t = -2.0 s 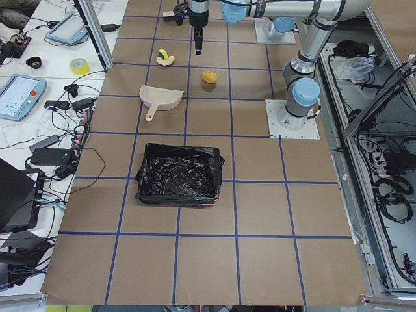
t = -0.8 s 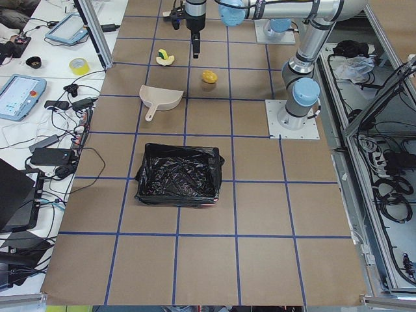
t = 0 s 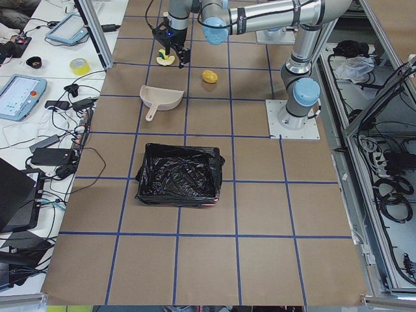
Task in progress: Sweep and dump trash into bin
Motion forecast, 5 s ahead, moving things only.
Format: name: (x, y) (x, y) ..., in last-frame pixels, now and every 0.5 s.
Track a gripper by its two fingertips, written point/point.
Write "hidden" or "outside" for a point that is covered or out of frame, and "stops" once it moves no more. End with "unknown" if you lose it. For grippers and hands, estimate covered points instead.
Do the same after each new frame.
beige dustpan: (161, 99) (161, 99) (161, 99) (161, 99) (161, 99) (161, 99) (161, 99) (161, 100) (159, 94) (157, 88) (155, 82)
hand brush with black bristles: (177, 15) (177, 15) (177, 15) (177, 14) (177, 14) (177, 14) (177, 13) (176, 10) (175, 21) (173, 32) (171, 44)
robot's left gripper: (180, 68)/(167, 57) (173, 80)/(156, 72) (157, 91)/(139, 85) (155, 105)/(137, 101) (158, 111)/(141, 108) (160, 113)/(144, 110) (160, 114)/(146, 112) (155, 114)/(149, 113) (150, 108)/(144, 107) (152, 100)/(146, 99) (155, 94)/(149, 94)
robot's right gripper: (195, 3)/outside (196, 10)/(190, 3) (197, 10)/(192, 4) (198, 11)/(193, 6) (197, 11)/(195, 8) (197, 10)/(195, 8) (196, 8)/(195, 5) (197, 8)/(196, 5) (196, 17)/(196, 14) (197, 35)/(198, 32) (198, 48)/(199, 45)

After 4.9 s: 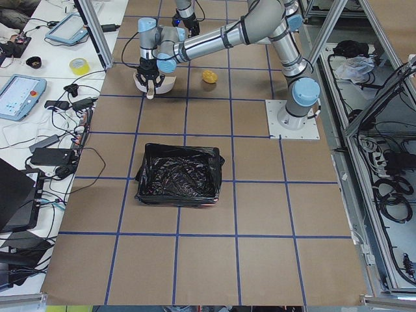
beige dustpan: (155, 83) (160, 81) (160, 82) (160, 81) (161, 80) (162, 79) (165, 81) (171, 85) (187, 91) (203, 96) (205, 97)
hand brush with black bristles: (172, 42) (169, 54) (172, 66) (172, 63) (170, 56) (169, 47) (169, 31) (171, 17) (179, 10) (186, 3) (197, 14)
robot's left gripper: (154, 94)/(148, 94) (158, 93)/(152, 93) (157, 93)/(151, 93) (157, 94)/(151, 93) (157, 93)/(151, 93) (158, 90)/(152, 89) (158, 89)/(152, 88) (167, 103)/(161, 103) (192, 106)/(186, 106) (204, 113)/(198, 112) (204, 113)/(198, 112)
robot's right gripper: (198, 46)/(199, 43) (194, 56)/(195, 54) (191, 68)/(192, 65) (193, 71)/(193, 69) (192, 70)/(192, 68) (190, 56)/(190, 54) (189, 35)/(189, 32) (195, 9)/(195, 6) outside outside (225, 5)/(226, 3)

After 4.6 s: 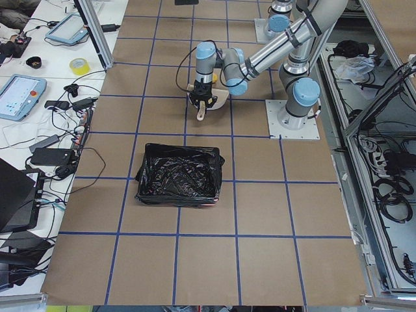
beige dustpan: (207, 98) (204, 97) (201, 96) (200, 95) (200, 95) (200, 95) (200, 95) (200, 91) (200, 86) (200, 81) (192, 87)
hand brush with black bristles: (188, 1) (200, 19) (212, 38) (217, 53) (213, 63) (210, 73) (207, 80) (201, 68) (195, 52) (188, 36) (182, 26)
yellow-orange potato-like lump: (209, 77) (209, 77) (209, 77) (209, 78) (208, 82) (207, 85) (206, 88) (205, 84) (204, 78) (204, 71) (197, 76)
robot's left gripper: (205, 114)/(199, 113) (203, 113)/(197, 112) (201, 111)/(195, 110) (199, 108)/(193, 107) (199, 109)/(193, 108) (199, 109)/(193, 108) (199, 109)/(193, 108) (197, 106)/(191, 105) (198, 105)/(192, 104) (199, 99)/(193, 99) (189, 91)/(183, 90)
robot's right gripper: outside (229, 12)/(229, 10) (234, 37)/(234, 35) (238, 55)/(239, 53) (238, 70)/(239, 68) (231, 80)/(232, 78) (228, 83)/(229, 81) (228, 79)/(229, 77) (224, 68)/(225, 65) (213, 42)/(214, 39) (201, 21)/(202, 18)

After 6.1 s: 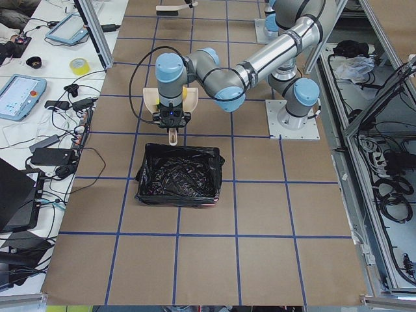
beige dustpan: (171, 107) (181, 136) (173, 149) (163, 159) (153, 166) (143, 164) (134, 163) (136, 144) (140, 121) (145, 104) (149, 101)
yellow-green sponge: (162, 101) hidden hidden hidden hidden hidden (174, 170) stops
pale curved food piece: hidden (184, 142) (177, 156) (169, 172) (166, 182) (176, 184) (185, 185) stops
yellow-orange potato-like lump: (179, 94) (190, 125) (186, 143) (181, 160) (177, 170) (179, 167) (180, 163) stops
robot's left gripper: (177, 134)/(169, 134) (183, 169)/(174, 168) (176, 193)/(168, 192) (152, 201)/(144, 196) (126, 188)/(120, 180) (113, 172)/(109, 163) (105, 156)/(103, 146) (104, 150)/(103, 140) (104, 121)/(101, 113) (124, 104)/(119, 98) (141, 105)/(134, 102)
robot's right gripper: (191, 10)/(191, 8) (193, 14)/(193, 11) (194, 14)/(194, 12) (193, 15)/(194, 12) (190, 15)/(191, 11) (188, 12)/(188, 6) outside outside outside outside outside

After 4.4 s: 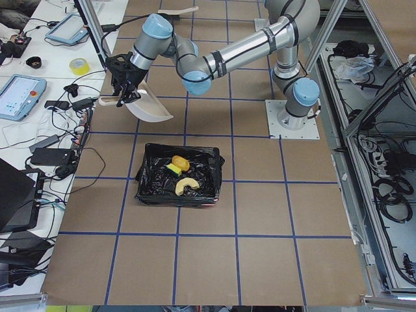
beige dustpan: (144, 105) (148, 102) (152, 99) (154, 98) (154, 99) (156, 98) (158, 98) (160, 98) stops
robot's left gripper: (117, 106)/(112, 100) (138, 103)/(131, 99) (148, 111)/(141, 109) (149, 114)/(143, 112) (150, 114)/(144, 113) (153, 113)/(147, 112) (155, 112)/(149, 112) (159, 113)/(153, 113) (159, 113)/(153, 113) (161, 113)/(151, 112) (160, 109)/(148, 107)

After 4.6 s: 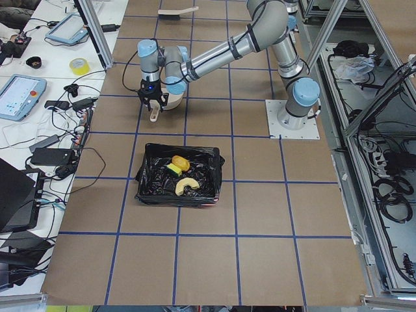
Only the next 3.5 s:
robot's left gripper: (161, 112)/(151, 111) (158, 106)/(147, 104) (151, 89)/(143, 82) (158, 71)/(153, 58) (175, 56)/(174, 43) (189, 53)/(193, 40) (197, 50)/(202, 37) (199, 51)/(201, 38)

